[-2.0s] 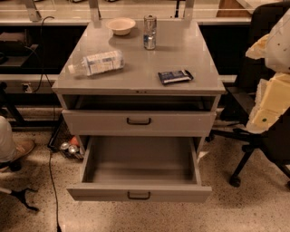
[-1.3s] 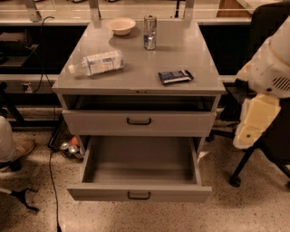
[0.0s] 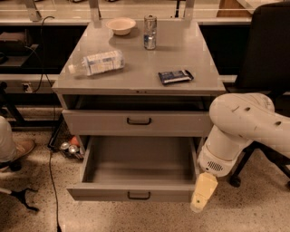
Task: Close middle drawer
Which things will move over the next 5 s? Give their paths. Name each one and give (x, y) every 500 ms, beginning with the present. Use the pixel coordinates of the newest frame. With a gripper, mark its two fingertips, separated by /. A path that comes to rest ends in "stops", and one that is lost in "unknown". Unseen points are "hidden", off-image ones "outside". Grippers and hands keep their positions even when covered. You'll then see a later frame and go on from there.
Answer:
grey drawer with black handle: (140, 169) (140, 169) (140, 169) (140, 169) (140, 169) (140, 167) (140, 161) (140, 161) (140, 158) (140, 156) (140, 156)
robot gripper: (195, 210)/(199, 161) (190, 218)/(195, 176) (185, 226)/(191, 192) (181, 230)/(187, 205) (179, 227)/(184, 214) (174, 221)/(177, 215) (161, 207)/(164, 202) (161, 206)/(164, 202) (163, 198)/(166, 193) (166, 189)/(168, 185) (165, 188)/(168, 184)

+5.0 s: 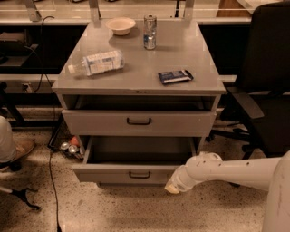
grey drawer with black handle: (140, 156) (140, 154) (140, 150) (140, 146) stops
robot gripper: (165, 188)/(168, 184) (162, 181)/(164, 176) (160, 171)/(162, 166) (160, 164)/(162, 159) (160, 161)/(162, 156) (160, 161)/(162, 156) (161, 161)/(162, 156) (161, 161)/(162, 156) (161, 161)/(162, 156) (161, 165)/(163, 156) (162, 178)/(164, 155)

